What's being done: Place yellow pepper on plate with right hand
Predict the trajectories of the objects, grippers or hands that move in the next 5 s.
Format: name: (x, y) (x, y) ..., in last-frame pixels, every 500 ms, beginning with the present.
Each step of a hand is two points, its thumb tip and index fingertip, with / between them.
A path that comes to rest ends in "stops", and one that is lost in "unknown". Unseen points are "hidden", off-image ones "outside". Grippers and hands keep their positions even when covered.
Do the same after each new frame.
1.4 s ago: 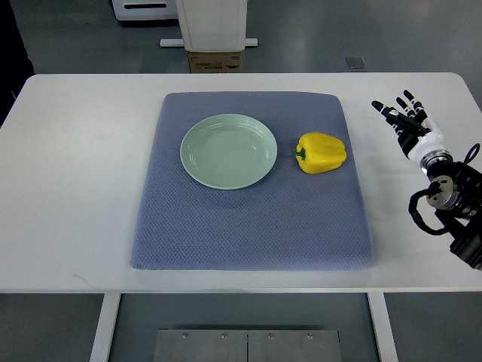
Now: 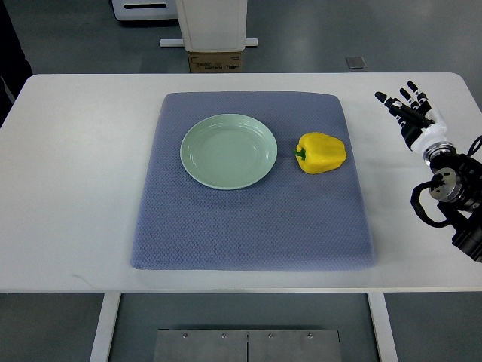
yellow bell pepper: (321, 153) (321, 153) (321, 153) (321, 153) (321, 153) (321, 153) (319, 153) (317, 155) (311, 137) (272, 131) (245, 137)
right robot hand: (377, 94)/(409, 82) (371, 90)/(403, 74) (366, 97)/(393, 66) (357, 125)/(369, 73) (344, 163)/(337, 101) (329, 171)/(316, 115) (322, 171)/(306, 122) (314, 169)/(300, 131) (307, 152)/(294, 116) (269, 146)/(254, 109) (242, 146)/(231, 101)

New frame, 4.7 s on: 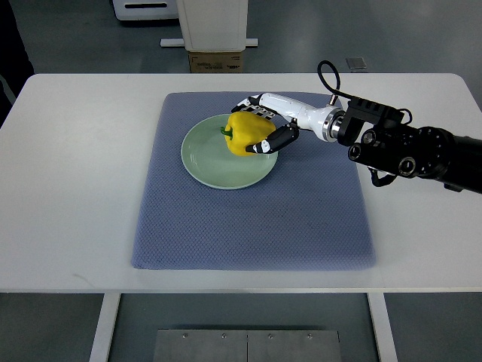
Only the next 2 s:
yellow bell pepper: (250, 134) (242, 139) (234, 145) stops
right robot hand: (247, 149)/(232, 111) (239, 145)/(230, 95) (230, 141)/(228, 79) (244, 113)/(263, 55) (291, 83)/(323, 47)

